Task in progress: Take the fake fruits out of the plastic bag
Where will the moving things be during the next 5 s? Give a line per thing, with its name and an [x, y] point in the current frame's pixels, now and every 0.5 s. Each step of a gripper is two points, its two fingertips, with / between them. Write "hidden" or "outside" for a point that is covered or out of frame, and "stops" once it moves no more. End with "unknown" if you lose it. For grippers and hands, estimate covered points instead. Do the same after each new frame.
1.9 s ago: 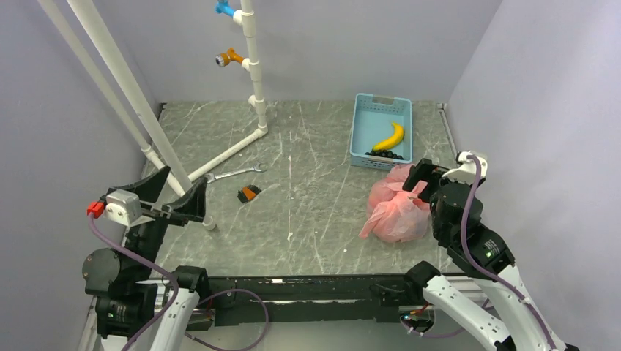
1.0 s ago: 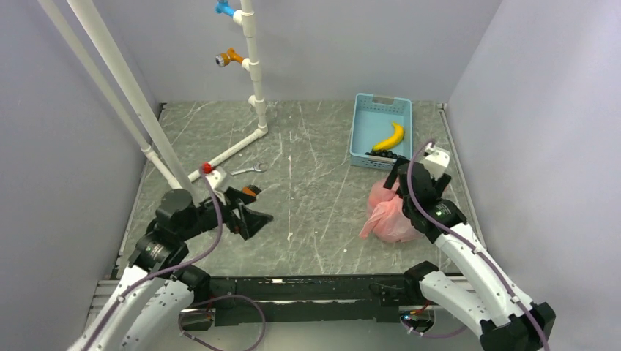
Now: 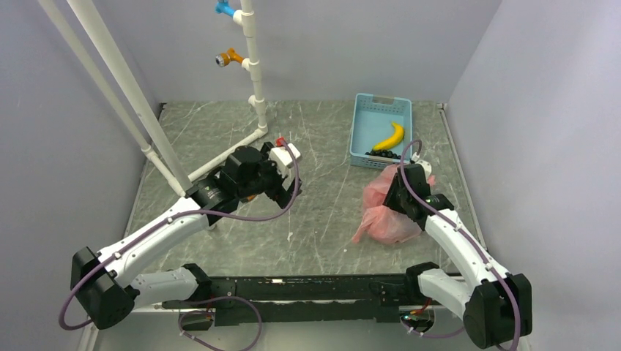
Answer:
pink plastic bag: [391, 208] [349, 209] [315, 220] [313, 222] [312, 222] [311, 221] [308, 217] [305, 212] [301, 213] stops
robot's left gripper: [283, 168]/[301, 191] [284, 166]/[302, 191] [286, 173]/[302, 199] [293, 184]/[306, 208] [298, 194]/[304, 205] [301, 197]/[301, 197] [283, 180]/[283, 180] [270, 169]/[270, 169] stops
robot's right gripper: [387, 199]/[396, 203] [339, 205]/[342, 205] [302, 216]/[308, 212] [312, 220]/[323, 211] [309, 220]/[318, 213] [309, 216]/[316, 212] [313, 210]/[313, 210] [334, 215]/[337, 214] [296, 212]/[314, 191] [283, 213]/[298, 195] [293, 207]/[302, 197]

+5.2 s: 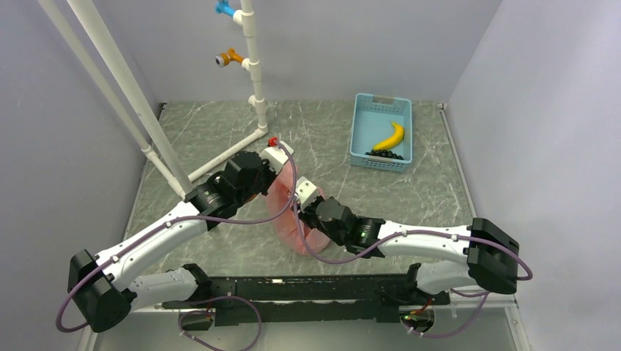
robot's left gripper: [271, 169]/[271, 169] [264, 164]/[264, 164] [266, 164]/[266, 164] [279, 161]/[298, 186] [291, 177]/[304, 199] [277, 172]/[277, 172] [257, 163]/[257, 163] [258, 163]/[258, 163] [257, 163]/[257, 163] [256, 162]/[256, 162] [253, 167]/[254, 167]
robot's right gripper: [295, 204]/[301, 199] [312, 199]/[313, 199] [333, 201]/[333, 201] [317, 209]/[317, 209] [313, 213]/[313, 213] [321, 207]/[321, 207] [328, 201]/[329, 201] [291, 208]/[313, 186] [295, 183]/[302, 177] [328, 163]/[329, 163] [334, 173]/[334, 173]

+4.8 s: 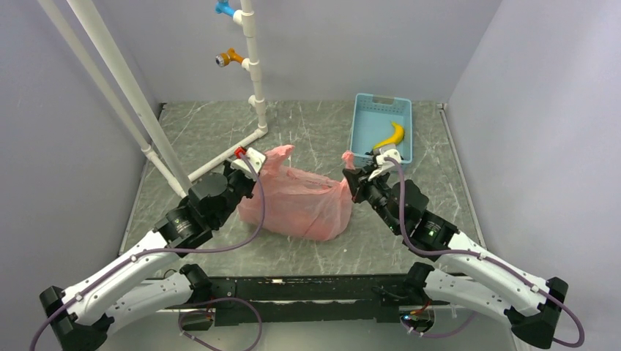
pink plastic bag: [296, 199] [290, 208] [287, 211] [287, 211] [296, 183] [308, 187] [318, 191] [321, 190] [321, 193] [317, 199] [312, 203]
robot's left gripper: [255, 161]/[255, 161] [240, 183]/[264, 197] [260, 168]/[286, 180] [269, 168]/[280, 174] [235, 136]/[235, 136] [197, 152]/[197, 152] [239, 175]/[259, 189] [254, 163]/[283, 164] [276, 155]/[285, 156] [271, 188]/[271, 188] [261, 196]/[261, 196]
robot's right gripper: [344, 169]/[344, 169] [325, 181]/[325, 180] [320, 185]/[320, 185] [320, 184]/[320, 184] [335, 135]/[335, 135] [350, 122]/[350, 122] [345, 171]/[359, 167] [354, 159]/[383, 156] [330, 170]/[359, 162] [297, 184]/[311, 167] [302, 200]/[311, 183]

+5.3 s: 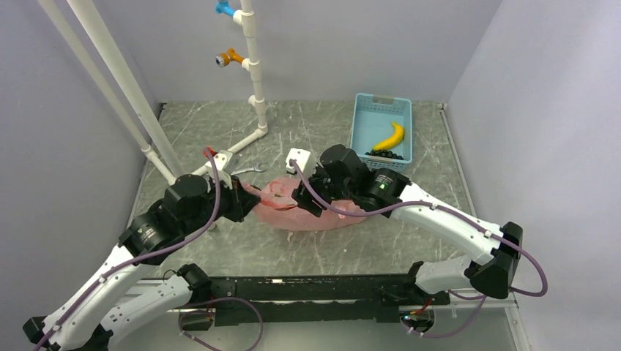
red fake apple: hidden [284, 198] [285, 196] hidden hidden hidden [297, 185] [297, 185] [294, 188] [291, 191] [292, 192]
robot's left gripper: [259, 198]/[259, 198] [255, 198]/[255, 198] [245, 203]/[265, 213] [279, 217]/[298, 216] [261, 193]/[282, 192] [260, 231]/[277, 233] [262, 194]/[287, 202] [260, 177]/[275, 180] [256, 185]/[260, 185] [257, 187]/[257, 187] [253, 187]/[253, 187]
robot's right gripper: [298, 205]/[306, 187] [293, 193]/[293, 191] [303, 168]/[303, 168] [303, 157]/[303, 157] [316, 140]/[316, 140] [306, 147]/[318, 143] [311, 189]/[341, 177] [344, 214]/[369, 207] [313, 210]/[335, 191] [285, 210]/[298, 193] [297, 212]/[302, 205]

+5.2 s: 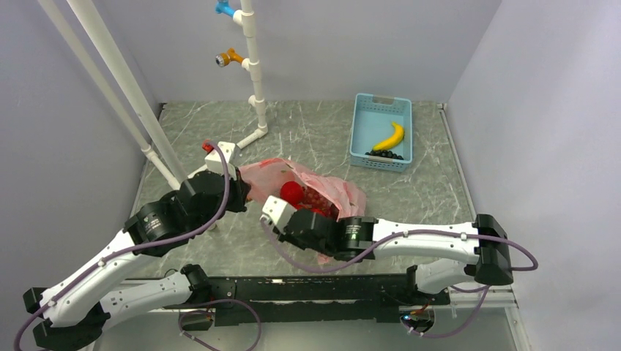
pink plastic bag: [306, 204] [301, 211] [296, 214] [294, 216] [293, 218] [289, 220] [288, 222] [286, 222] [290, 222] [289, 224] [284, 226]
red fake apple: [292, 193] [287, 196] [284, 200] [281, 201] hidden hidden hidden hidden hidden hidden hidden
red fake apple: hidden [290, 215] [286, 217] [281, 224] [288, 231] [275, 226] [274, 226] [275, 226] [278, 227] hidden hidden
red fake apple: hidden [307, 225] [303, 224] [295, 230] hidden hidden hidden hidden hidden hidden hidden
robot's left gripper: [249, 186]/[249, 186] [237, 194]/[237, 194] [231, 199]/[231, 199] [231, 201]/[231, 201] [230, 215]/[230, 215] [228, 214]/[228, 214] [218, 218]/[234, 224] [219, 226]/[227, 244] [271, 217]/[279, 224] [264, 237]/[275, 244] [258, 230]/[273, 242]
robot's right gripper: [286, 227]/[288, 224] [277, 275]/[283, 264] [264, 274]/[278, 244] [290, 253]/[299, 239] [326, 263]/[339, 250] [274, 246]/[283, 235] [261, 256]/[279, 226] [271, 246]/[279, 235] [284, 248]/[284, 247] [283, 263]/[288, 253] [278, 244]/[297, 213]

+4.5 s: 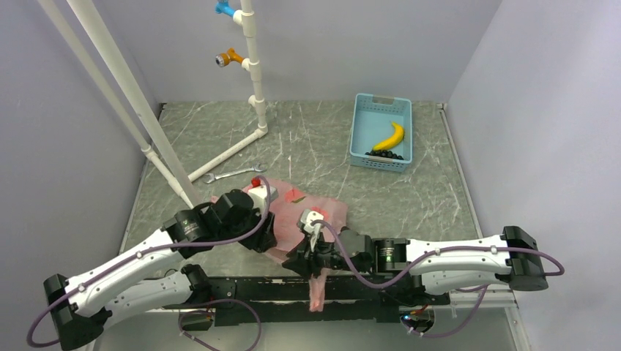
red fake apple: hidden hidden hidden hidden hidden [272, 230] [276, 224] [274, 210] [281, 220] [296, 230] [289, 229]
red fake apple: hidden hidden hidden hidden hidden hidden [294, 230] hidden [301, 230] [321, 237] [310, 239]
robot's left gripper: [266, 236]/[276, 243] [258, 230]/[273, 242] [254, 233]/[268, 245] [254, 235]/[267, 249] [255, 236]/[267, 250] [257, 236]/[268, 248] [269, 241]/[276, 245] [266, 253]/[274, 255] [270, 238]/[284, 242] [265, 234]/[283, 240] [254, 214]/[270, 227]
robot's right gripper: [282, 263]/[286, 255] [279, 245]/[297, 214] [284, 251]/[297, 219] [282, 259]/[292, 225] [283, 252]/[294, 221] [291, 218]/[292, 218] [300, 201]/[300, 201] [282, 163]/[288, 157] [289, 196]/[320, 186] [336, 237]/[353, 233] [321, 242]/[322, 242]

